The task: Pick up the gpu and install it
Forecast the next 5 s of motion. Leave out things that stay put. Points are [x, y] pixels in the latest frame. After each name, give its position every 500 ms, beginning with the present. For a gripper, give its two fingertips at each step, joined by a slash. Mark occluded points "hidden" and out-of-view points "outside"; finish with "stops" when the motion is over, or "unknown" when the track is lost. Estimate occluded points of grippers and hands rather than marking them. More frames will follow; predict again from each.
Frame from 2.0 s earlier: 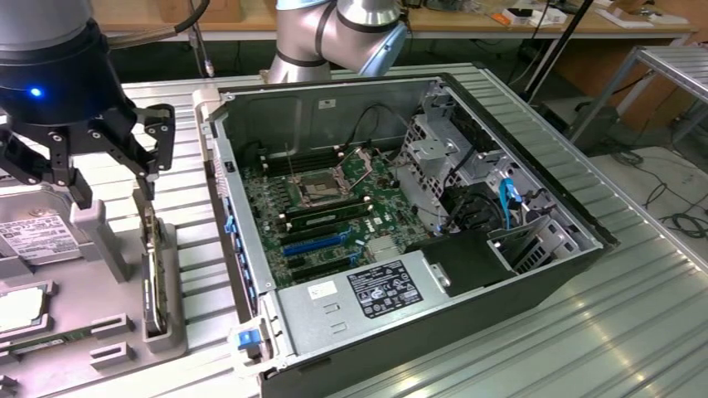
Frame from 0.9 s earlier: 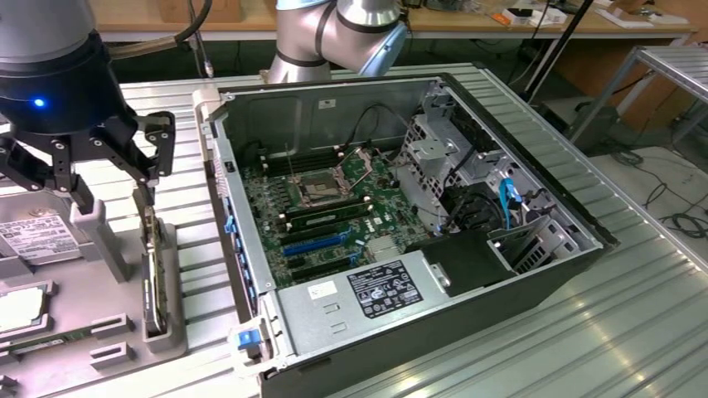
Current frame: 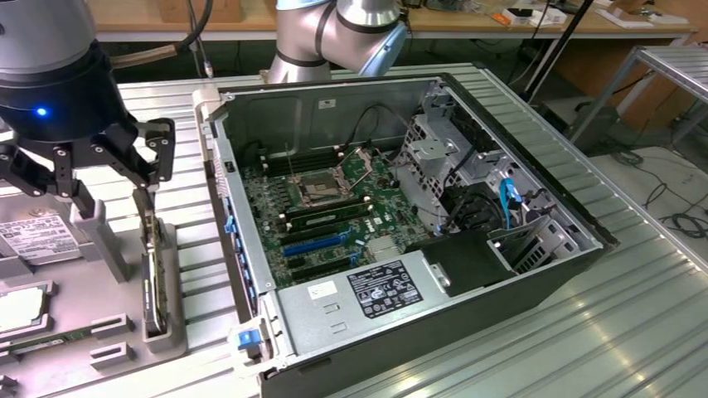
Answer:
black two-finger gripper: [88, 218]/[150, 210] [89, 220]/[151, 212] [90, 222]/[152, 215] [91, 224]/[152, 217] [92, 226]/[152, 218] [93, 228]/[152, 220] [93, 230]/[153, 222] [94, 231]/[154, 223] [96, 235]/[154, 227] [96, 240]/[155, 232] [95, 249]/[155, 241]

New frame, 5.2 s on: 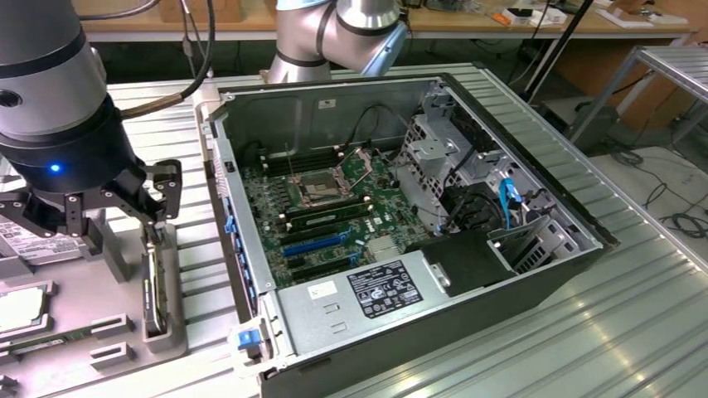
black two-finger gripper: [95, 252]/[155, 244] [99, 260]/[158, 252] [104, 268]/[162, 259] [108, 274]/[165, 265] [113, 281]/[169, 271] [117, 287]/[172, 277] [120, 291]/[173, 280] [121, 293]/[174, 282] [126, 294]/[171, 284] stops

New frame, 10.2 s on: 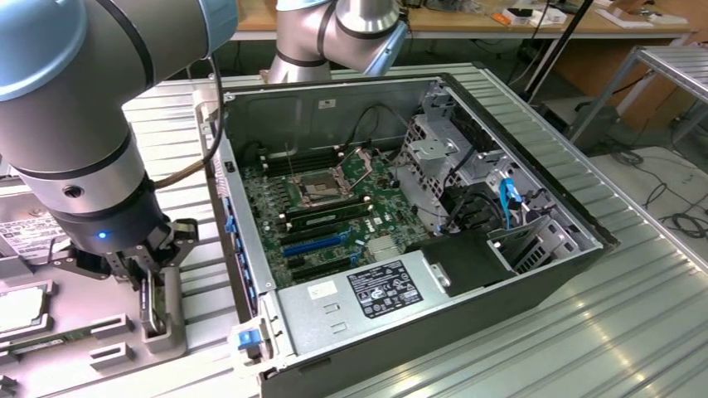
graphics card: [150, 273] [147, 269] [144, 264] [141, 260] [137, 255] [136, 251] [134, 249] [133, 246] [130, 240] [126, 234] [122, 228]
black two-finger gripper: [138, 290]/[160, 285] [134, 284]/[157, 280] [131, 278]/[154, 274] [127, 272]/[150, 269] [123, 266]/[147, 263] [120, 262]/[146, 259] [119, 259]/[144, 255] [116, 254]/[143, 250] [111, 245]/[139, 241] [107, 237]/[136, 234] [102, 229]/[132, 225]

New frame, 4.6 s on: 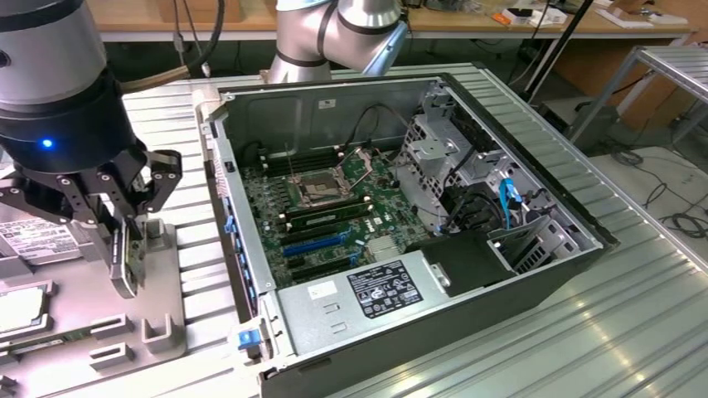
graphics card: [125, 233] [122, 227] [119, 222] [116, 217] [113, 211] [109, 205] [104, 194] [99, 185] [97, 178] [103, 177] [110, 176]
black two-finger gripper: [106, 235]/[135, 232] [101, 227]/[131, 223] [98, 220]/[128, 216] [95, 214]/[125, 210] [91, 208]/[122, 204] [87, 201]/[118, 197] [81, 189]/[113, 185] [75, 179]/[108, 175] [71, 170]/[106, 167] [79, 171]/[113, 167] [86, 172]/[120, 168]

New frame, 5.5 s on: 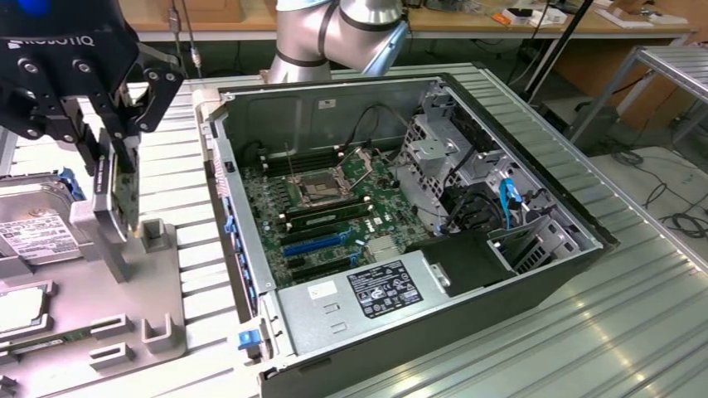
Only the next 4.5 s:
graphics card: [117, 176] [124, 175] [132, 174] [138, 173] [142, 173] [144, 172] [145, 172] stops
black two-finger gripper: [94, 172]/[127, 168] [101, 172]/[134, 168] [108, 172]/[141, 167] [115, 171]/[147, 167] [119, 170]/[151, 166] [121, 170]/[153, 166] [122, 170]/[154, 166] [123, 170]/[156, 166] stops

